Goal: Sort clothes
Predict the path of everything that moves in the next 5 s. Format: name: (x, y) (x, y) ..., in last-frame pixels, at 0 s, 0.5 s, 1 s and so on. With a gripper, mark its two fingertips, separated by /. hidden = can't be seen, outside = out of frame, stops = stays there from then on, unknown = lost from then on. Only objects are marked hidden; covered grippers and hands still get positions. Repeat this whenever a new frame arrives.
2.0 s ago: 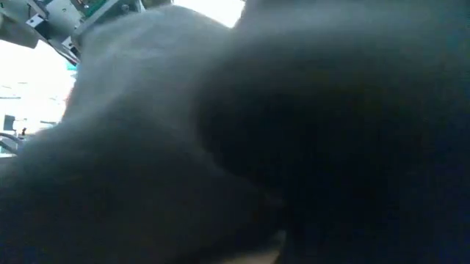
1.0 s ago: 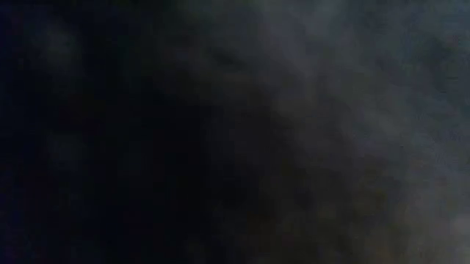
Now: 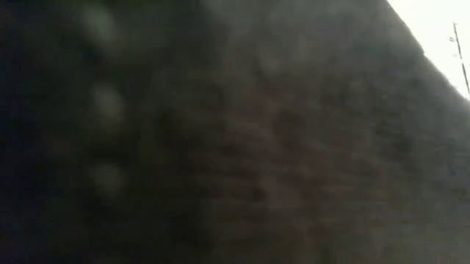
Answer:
black garment: (220, 132) (233, 132) (217, 123) (220, 136) (231, 144) (243, 145) (255, 146) (266, 147) (272, 147) (277, 147) (282, 112)
left gripper: outside outside outside (202, 18)/(173, 81) (211, 50)/(191, 95) (227, 102)/(221, 118) (243, 155)/(251, 142) (252, 210)/(266, 167) (268, 207)/(273, 178) (269, 195)/(273, 182) (292, 56)/(297, 51)

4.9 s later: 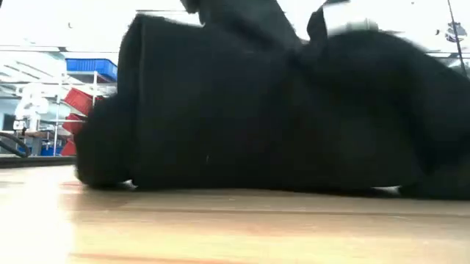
black garment: (279, 114) (293, 105) (282, 113) (235, 147) (235, 145) (235, 144) (235, 143) (235, 144) (235, 147) stops
left gripper: (292, 56)/(297, 51) outside outside (121, 33)/(136, 29) outside outside outside outside outside outside outside

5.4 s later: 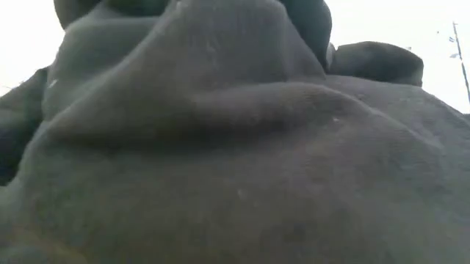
black garment: (231, 147) (229, 147) (228, 147) (230, 147) (258, 155) (267, 158) (277, 134) (287, 100) (283, 51) (257, 7) (263, 17)
left gripper: outside outside (135, 142)/(166, 132) (55, 169)/(158, 143) (11, 235)/(132, 169) (76, 225)/(120, 193) outside outside outside outside outside

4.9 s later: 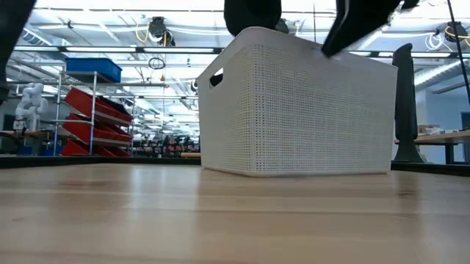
black garment: (256, 7) (280, 46) (286, 89) hidden hidden hidden hidden hidden hidden hidden hidden
white perforated basket: (294, 107) (294, 107) (294, 107) (293, 107) (288, 104) (283, 102) (283, 102) (283, 102) (282, 101) (263, 96) (262, 96)
left gripper: outside outside (283, 62)/(290, 60) (267, 107)/(292, 103) (264, 82)/(294, 79) (261, 60)/(285, 56) (254, 36)/(283, 32) (254, 31)/(291, 27) (253, 84)/(273, 83) (246, 88)/(261, 87) (273, 40)/(286, 34)
right gripper: (328, 56)/(322, 51) (339, 84)/(329, 78) (363, 42)/(359, 39) (371, 20)/(368, 17) (368, 20)/(365, 17) stops

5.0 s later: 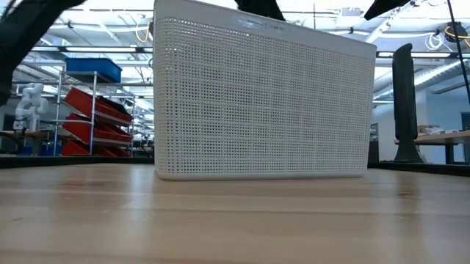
white perforated basket: (262, 96) (262, 96) (262, 96) (262, 100) (261, 111) stops
left gripper: (275, 37)/(288, 31) outside outside outside (204, 60)/(208, 56) (238, 21)/(242, 12) outside outside (146, 18)/(150, 34) (136, 14)/(141, 30) (119, 3)/(127, 17)
right gripper: (366, 20)/(364, 17) (366, 18)/(363, 15) (366, 18)/(363, 15) (366, 18)/(363, 15) (366, 18)/(363, 15) (361, 11)/(358, 8) outside outside (371, 35)/(366, 56) (381, 37)/(372, 60) (389, 38)/(373, 63)

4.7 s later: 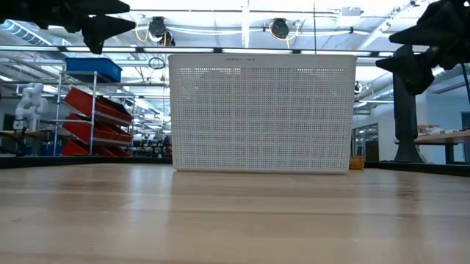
left gripper: (130, 8)/(136, 25) (112, 0)/(121, 12) (105, 12)/(117, 31) (105, 29)/(118, 45) (111, 43)/(121, 58) stops
right gripper: (389, 38)/(375, 63) (390, 38)/(372, 62) (377, 54)/(363, 74) (372, 87)/(360, 103) (366, 79)/(356, 93) (371, 79)/(358, 92) (372, 84)/(358, 95) stops

